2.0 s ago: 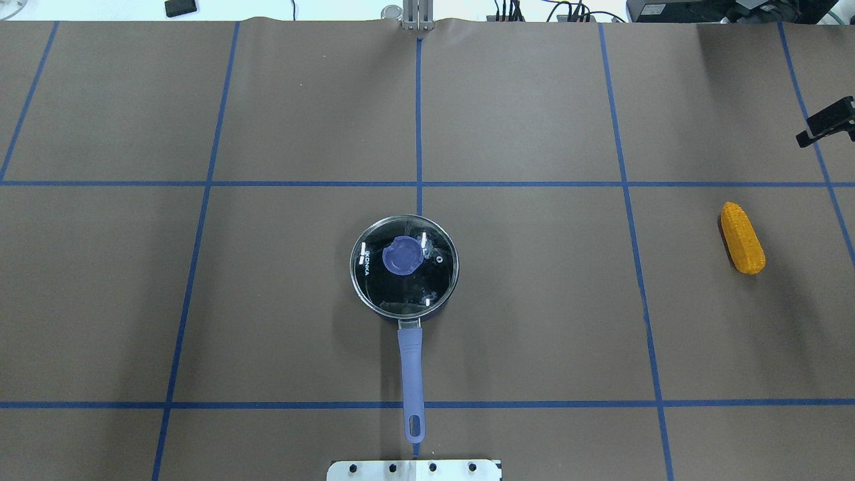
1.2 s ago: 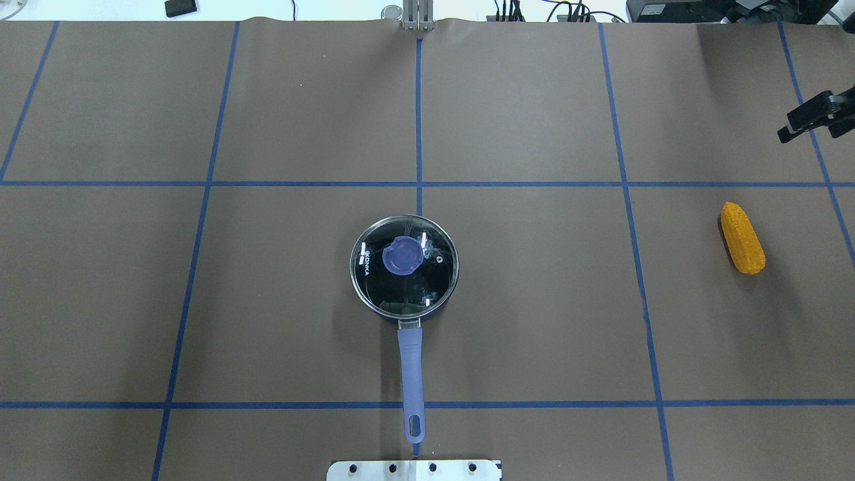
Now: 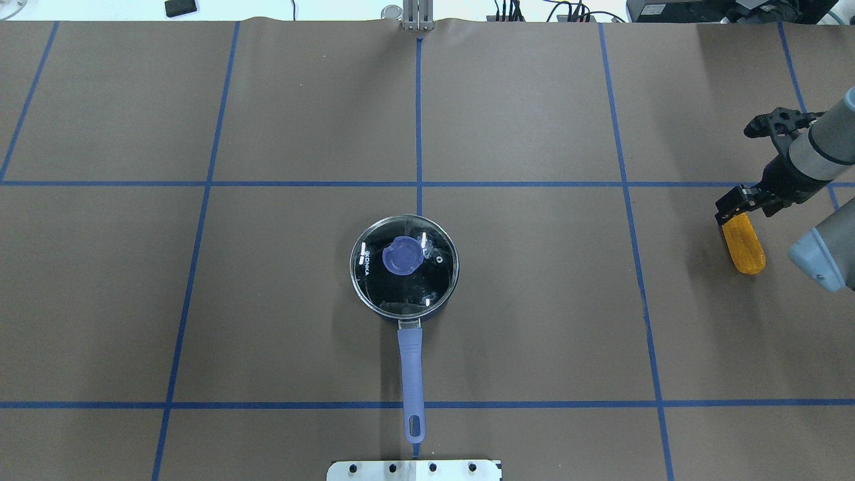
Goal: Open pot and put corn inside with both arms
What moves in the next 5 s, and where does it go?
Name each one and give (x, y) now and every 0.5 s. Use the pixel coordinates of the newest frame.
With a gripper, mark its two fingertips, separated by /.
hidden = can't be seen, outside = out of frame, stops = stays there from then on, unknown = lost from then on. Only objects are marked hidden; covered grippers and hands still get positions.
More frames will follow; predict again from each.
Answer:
yellow corn cob: (743, 238) (743, 238) (743, 238) (740, 238) (739, 237) (739, 237) (739, 237) (737, 237) (730, 240) (734, 224) (739, 204)
robot's left gripper: outside (61, 163)/(122, 144) (165, 180)/(229, 160) (211, 185)/(274, 164) (228, 196)/(291, 177) (261, 202)/(323, 185) (265, 203)/(327, 185) (266, 202)/(328, 185) (265, 203)/(327, 185) (267, 204)/(329, 187) (311, 217)/(372, 206)
robot's right gripper: (720, 220)/(764, 212) (719, 226)/(761, 218) (723, 227)/(750, 222) (723, 226)/(744, 222) (718, 216)/(738, 213) (721, 203)/(743, 200) (714, 212)/(757, 202) (704, 241)/(740, 225) (711, 243)/(726, 235) (710, 231)/(725, 224) (722, 199)/(737, 194)

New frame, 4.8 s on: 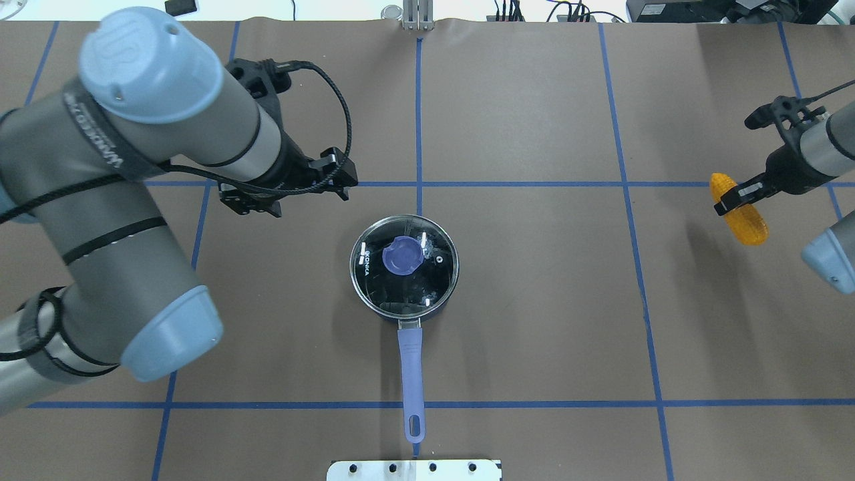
yellow corn cob: (739, 208) (739, 200) (739, 192) (739, 193) (739, 194) (739, 194) (738, 194) (737, 193) (733, 189) (705, 177) (644, 175)
glass lid with blue knob: (403, 266) (403, 266) (403, 266) (403, 266) (403, 266) (404, 266) (405, 265) (406, 262) (367, 265) (292, 273) (211, 275)
robot's left gripper: (284, 209)/(346, 195) (332, 222)/(392, 216) (367, 227)/(425, 226) (376, 245)/(432, 247) (380, 262)/(436, 265) (383, 263)/(432, 266) (386, 263)/(424, 265) (387, 260)/(425, 262) (354, 262)/(394, 264) (270, 271)/(309, 277) (187, 270)/(224, 281)
robot's right gripper: (718, 210)/(733, 205) (720, 195)/(735, 190) (718, 193)/(733, 188) (717, 194)/(732, 188) (718, 195)/(733, 190) (717, 195)/(732, 190) (716, 194)/(731, 189) (716, 194)/(731, 189) (712, 191)/(727, 186) (695, 176)/(710, 172) (627, 175)/(644, 172)

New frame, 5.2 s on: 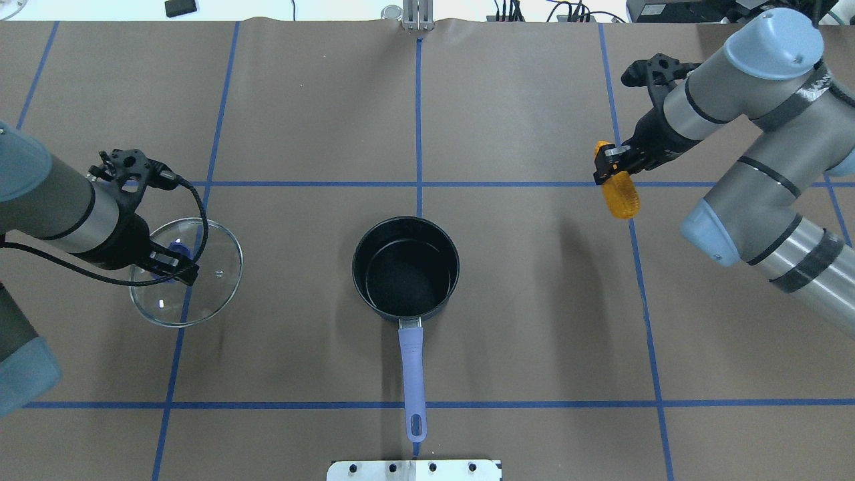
yellow corn cob: (617, 180) (542, 194) (489, 216) (449, 245) (424, 258) (414, 251) (405, 248) (397, 273) (392, 277) stops
glass lid with blue knob: (186, 273) (135, 263) (115, 263) (96, 263) (80, 264) stops
robot's left gripper: (160, 267)/(195, 279) (106, 256)/(137, 270) (87, 256)/(115, 269) (67, 256)/(95, 270) (50, 258)/(78, 272) stops
robot's right gripper: (599, 180)/(616, 177) (526, 192)/(544, 192) (472, 212)/(493, 212) (434, 241)/(456, 241) (411, 255)/(432, 254) (400, 247)/(421, 246) (391, 241)/(412, 240) (380, 232)/(423, 231) (432, 187)/(485, 188) (492, 155)/(544, 158) (503, 155)/(554, 157)

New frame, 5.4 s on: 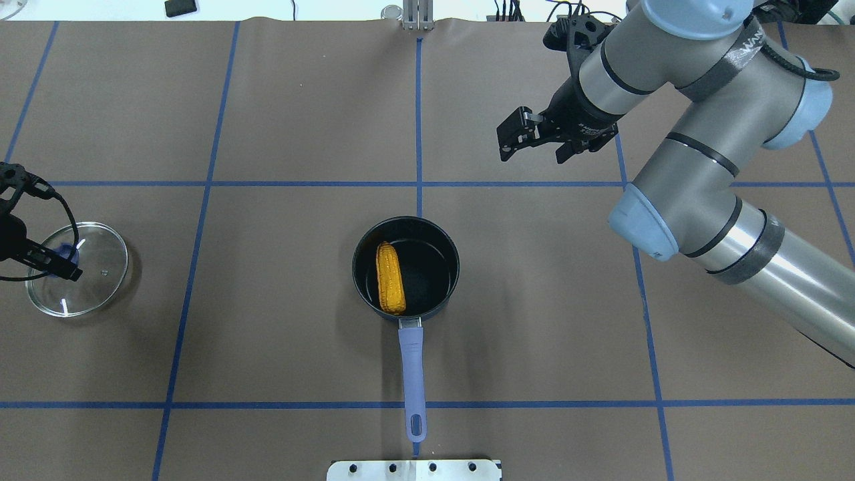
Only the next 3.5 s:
robot's left gripper: (48, 263)/(76, 275) (49, 262)/(78, 275) (46, 258)/(81, 274) (22, 239)/(63, 256) outside outside outside outside
robot's right gripper: (503, 157)/(555, 158) (503, 158)/(554, 160) (504, 159)/(555, 160) (547, 161)/(596, 160) (680, 146)/(725, 139) (766, 145)/(812, 138) (806, 152)/(853, 145) outside

